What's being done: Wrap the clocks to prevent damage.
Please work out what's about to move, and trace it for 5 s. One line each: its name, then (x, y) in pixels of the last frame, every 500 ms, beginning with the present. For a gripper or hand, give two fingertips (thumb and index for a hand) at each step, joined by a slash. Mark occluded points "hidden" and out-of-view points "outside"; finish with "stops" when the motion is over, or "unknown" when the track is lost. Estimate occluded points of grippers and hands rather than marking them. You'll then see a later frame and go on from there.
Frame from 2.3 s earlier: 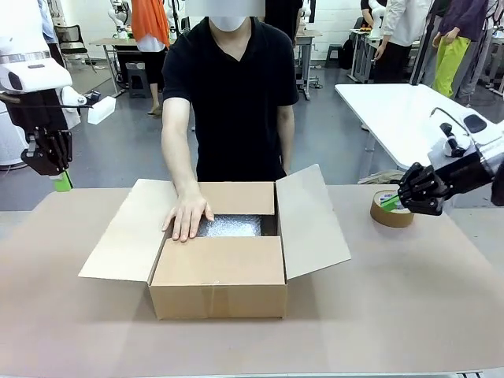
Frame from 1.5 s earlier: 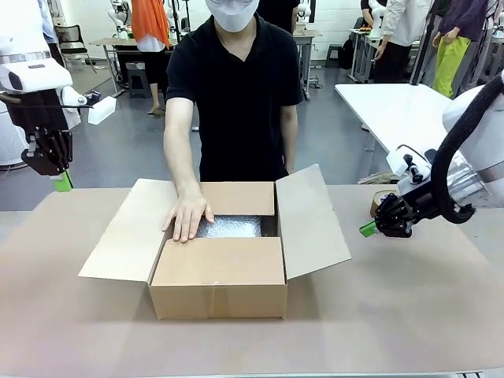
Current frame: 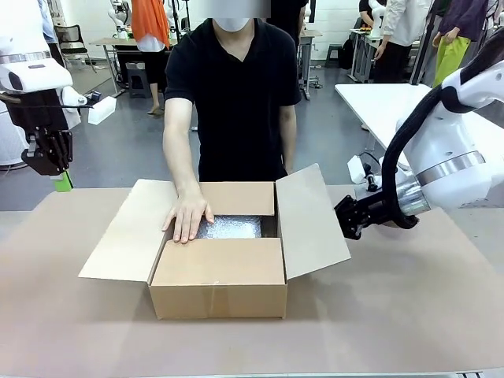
hand on the left: (213, 222)/(192, 239) (212, 222)/(192, 239) (212, 223)/(192, 239) (212, 222)/(192, 239) (212, 218)/(192, 235) (213, 214)/(191, 232) (201, 196)/(191, 209) (192, 187)/(189, 199) (189, 187)/(186, 199) (195, 188)/(191, 200) (203, 189)/(199, 201)
robot's left gripper: (65, 191)/(65, 191) (64, 191)/(65, 191) (64, 191)/(65, 191) (65, 191)/(65, 191) (65, 191)/(65, 191) (65, 191)/(65, 191) (65, 191)/(65, 191) (65, 191)/(65, 191) (68, 191)/(68, 191) (60, 199)/(60, 199) (58, 209)/(58, 209)
robot's right gripper: (316, 229)/(316, 229) (307, 219)/(307, 219) (294, 213)/(294, 213) (271, 218)/(271, 218) (267, 220)/(267, 220) stops

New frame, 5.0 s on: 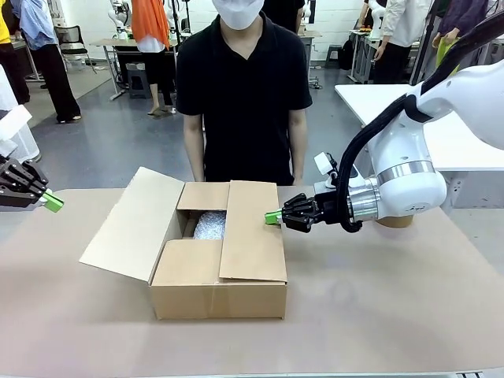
hand on the right: (294, 186)/(296, 195) (294, 187)/(296, 196) (294, 187)/(296, 196) (293, 186)/(296, 196) (293, 186)/(295, 195) (292, 185)/(295, 195) (292, 185)/(295, 195) (292, 185)/(295, 195) (295, 177)/(300, 186) (340, 178)/(349, 186) (368, 181)/(379, 189)
robot's left gripper: (58, 209)/(58, 209) (60, 212)/(60, 212) (76, 221)/(77, 221) (110, 230)/(110, 230) (131, 232)/(131, 232) (144, 228)/(144, 228) (153, 226)/(153, 226) (171, 229)/(171, 229) (187, 228)/(187, 228) (184, 225)/(184, 225) (184, 224)/(184, 224)

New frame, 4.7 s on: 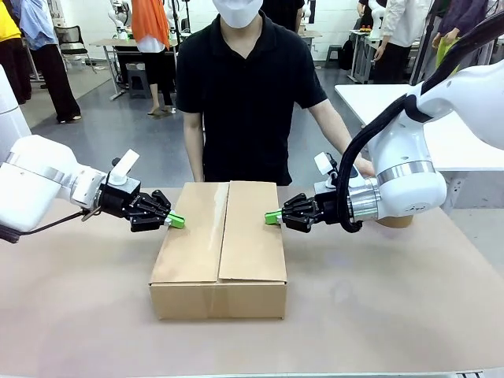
roll of brown packing tape: (392, 209) hidden (281, 162) (252, 147) (235, 145) (224, 151) (224, 168) (224, 186) (220, 195) (219, 200) (221, 200)
hand on the left: (203, 187)/(199, 199) (203, 186)/(199, 198) (234, 163)/(233, 172) (237, 142)/(237, 163) (225, 132)/(227, 145) (215, 130)/(219, 134) (214, 157)/(216, 161) (213, 183)/(214, 187) (213, 231)/(212, 238) (214, 271)/(213, 280) (217, 284)/(214, 296)
hand on the right: (369, 182)/(380, 190) (365, 176)/(375, 185) (303, 149)/(305, 162) (259, 129)/(262, 144) (241, 130)/(243, 141) (229, 137)/(231, 144) (224, 149)/(230, 159) (219, 161)/(229, 174) (220, 173)/(231, 186) (218, 182)/(233, 195) (219, 184)/(235, 198)

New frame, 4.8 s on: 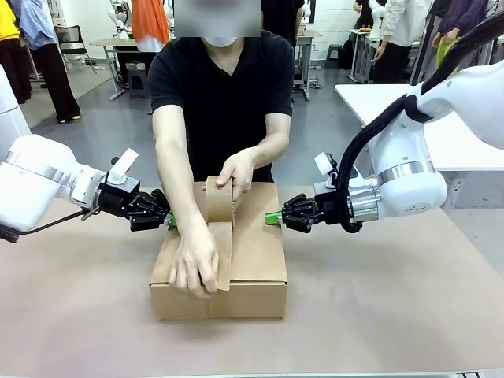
roll of brown packing tape: (220, 201) (223, 200) (218, 200) (224, 184) (225, 177) (229, 169) (230, 172) (230, 176) (230, 183) hidden (270, 169)
hand on the left: (217, 282)/(215, 292) (218, 287)/(212, 302) (235, 272)/(222, 299) (243, 263)/(226, 298) (244, 264)/(226, 298) (244, 265)/(226, 298) (244, 265)/(226, 298) (245, 265)/(226, 299) (247, 265)/(224, 302) (247, 183)/(243, 201) (239, 184)/(247, 192)
hand on the right: (218, 183)/(234, 197) (220, 186)/(235, 201) (214, 179)/(228, 194) (225, 158)/(233, 176) (226, 151)/(235, 166) (226, 146)/(234, 158) (227, 156)/(237, 165) (228, 166)/(240, 173) (229, 176)/(240, 181) (229, 172)/(239, 184) (261, 160)/(276, 171)

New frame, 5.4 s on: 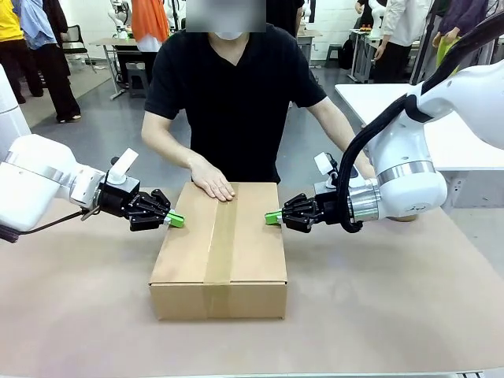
brown cardboard box: (218, 249) (218, 249) (218, 249) (218, 249) (218, 249) (218, 249) (236, 232) (281, 191) (325, 150) (367, 125) (402, 118)
hand on the left: (226, 183)/(235, 195) (228, 172)/(218, 175) (194, 189)/(191, 201) (186, 188)/(184, 200) (197, 174)/(194, 183) (194, 175)/(188, 189) (201, 171)/(195, 191) (237, 146)/(236, 165) (272, 121)/(277, 138) (317, 109)/(331, 124) (362, 108)/(380, 122)
hand on the right: (376, 184)/(388, 193) (313, 172)/(321, 183) (287, 186)/(290, 195) (281, 187)/(283, 196) (269, 168)/(273, 176) (267, 170)/(275, 187) (276, 169)/(288, 192) (294, 141)/(305, 154) (312, 113)/(321, 117) (332, 97)/(340, 99) (354, 94)/(363, 100)
robot's left gripper: (184, 224)/(184, 224) (184, 224)/(184, 224) (183, 224)/(183, 224) (147, 180)/(147, 180) (89, 138)/(90, 138) (91, 141)/(91, 141) (92, 141)/(92, 141) (92, 141)/(92, 140) (75, 145)/(94, 128) (77, 145)/(93, 132) (67, 146)/(91, 128)
robot's right gripper: (266, 219)/(266, 219) (266, 219)/(266, 219) (266, 218)/(266, 219) (295, 181)/(295, 181) (358, 131)/(358, 131) (361, 131)/(361, 131) (362, 128)/(362, 129) (362, 128)/(362, 129) (375, 112)/(370, 132) (368, 122)/(365, 139) (373, 123)/(370, 145)

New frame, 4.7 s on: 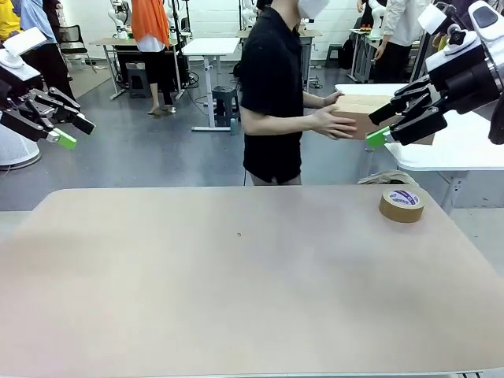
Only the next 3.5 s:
brown cardboard box: (382, 120) (416, 117) (433, 122) (437, 123) (440, 123) stops
hand on the left: (337, 107)/(356, 121) (379, 109)/(395, 122) (399, 117)/(416, 128) (403, 122)/(419, 131) (407, 126)/(423, 135) (410, 131)/(427, 139) stops
hand on the right: (341, 94)/(349, 97) (363, 94)/(372, 102) (385, 99)/(391, 105) (389, 101)/(396, 106) (392, 102)/(400, 107) (396, 103)/(405, 109) stops
robot's left gripper: (72, 146)/(92, 130) (65, 144)/(89, 127) (66, 146)/(90, 129) (60, 140)/(82, 123) (40, 141)/(59, 123) (39, 150)/(63, 137) stops
robot's right gripper: (371, 121)/(368, 142) (374, 123)/(372, 146) (374, 122)/(372, 146) (376, 122)/(377, 145) (391, 117)/(394, 139) (389, 124)/(392, 147) stops

